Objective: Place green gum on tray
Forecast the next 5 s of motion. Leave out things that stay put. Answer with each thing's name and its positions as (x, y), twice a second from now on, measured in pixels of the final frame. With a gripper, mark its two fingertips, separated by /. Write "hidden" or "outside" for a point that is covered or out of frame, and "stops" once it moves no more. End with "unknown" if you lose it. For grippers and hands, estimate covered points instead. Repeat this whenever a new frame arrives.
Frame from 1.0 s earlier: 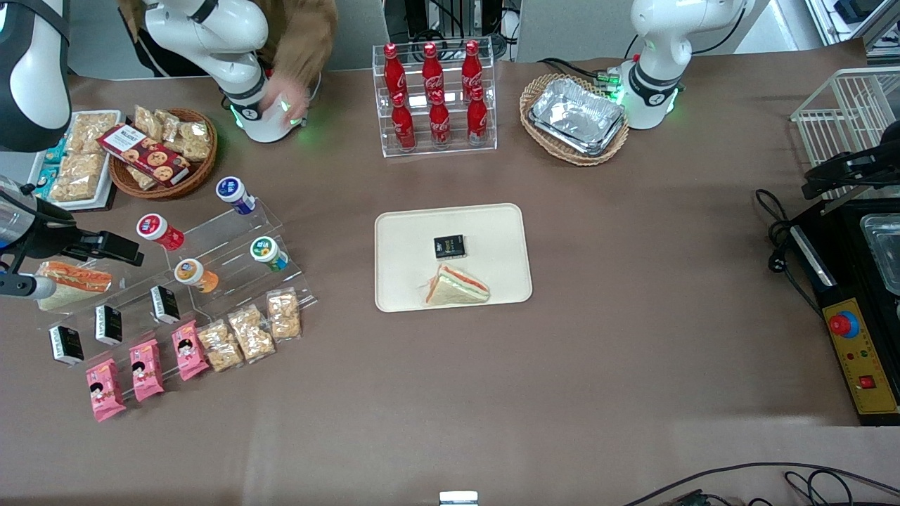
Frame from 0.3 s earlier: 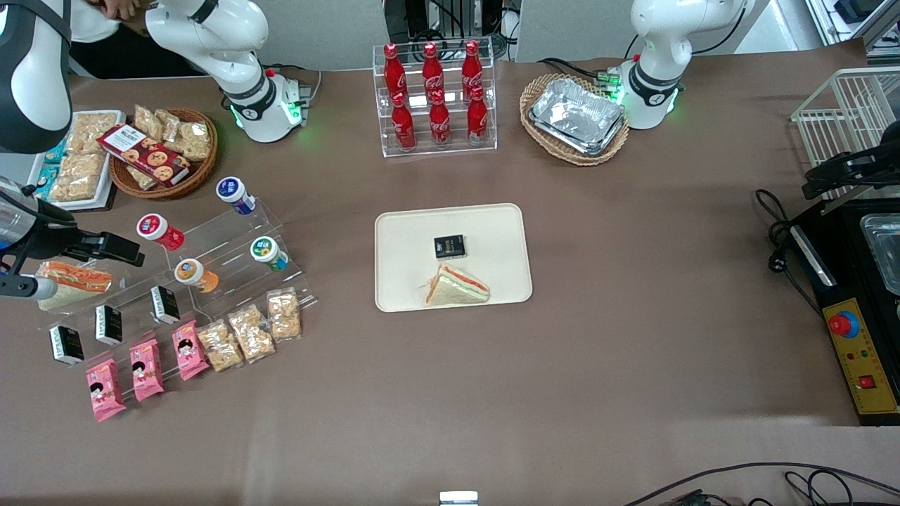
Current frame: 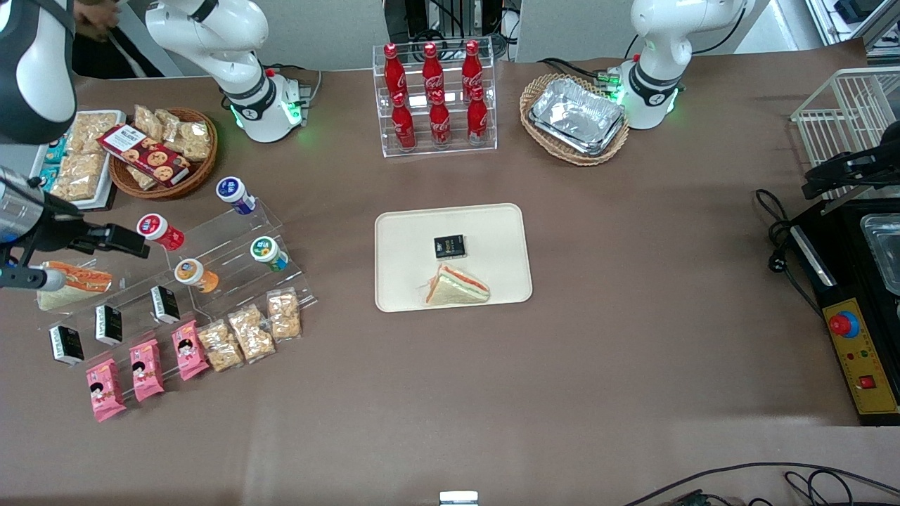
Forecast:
green gum bottle with white lid: (269, 253) (269, 253) (269, 253) (269, 253) (269, 254) (270, 255) (270, 257) (252, 250) (239, 235) (306, 226) (383, 232)
gripper: (98, 249)/(147, 252) (119, 216)/(168, 216) (176, 234)/(219, 233) (213, 240)/(253, 237) (235, 249)/(274, 245) (246, 252)/(283, 248) (254, 255)/(278, 252) (240, 252)/(265, 249) (193, 228)/(222, 223) (294, 217)/(322, 213) (370, 226)/(394, 221)

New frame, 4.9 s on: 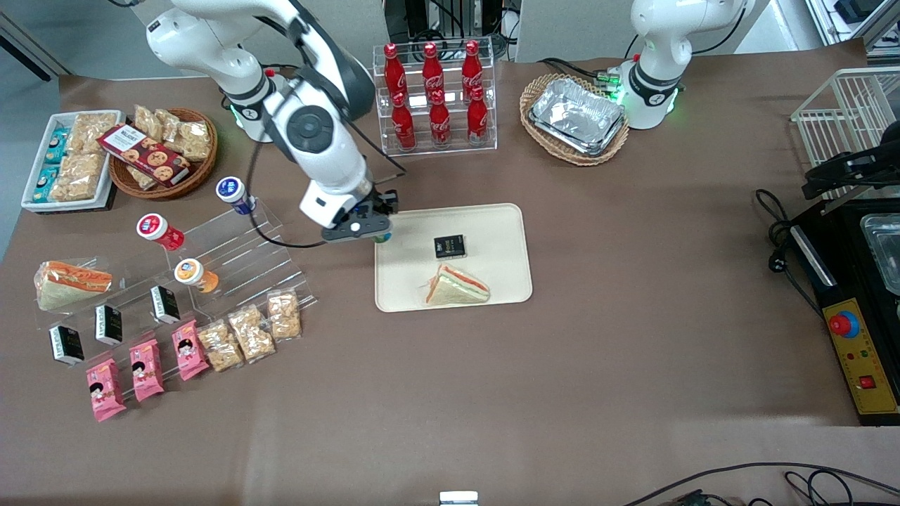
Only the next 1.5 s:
green gum bottle with white lid: (381, 231) (393, 241) stops
gripper: (364, 224)/(389, 219) (384, 240)/(406, 235) (385, 243)/(408, 238) (359, 250)/(396, 244)

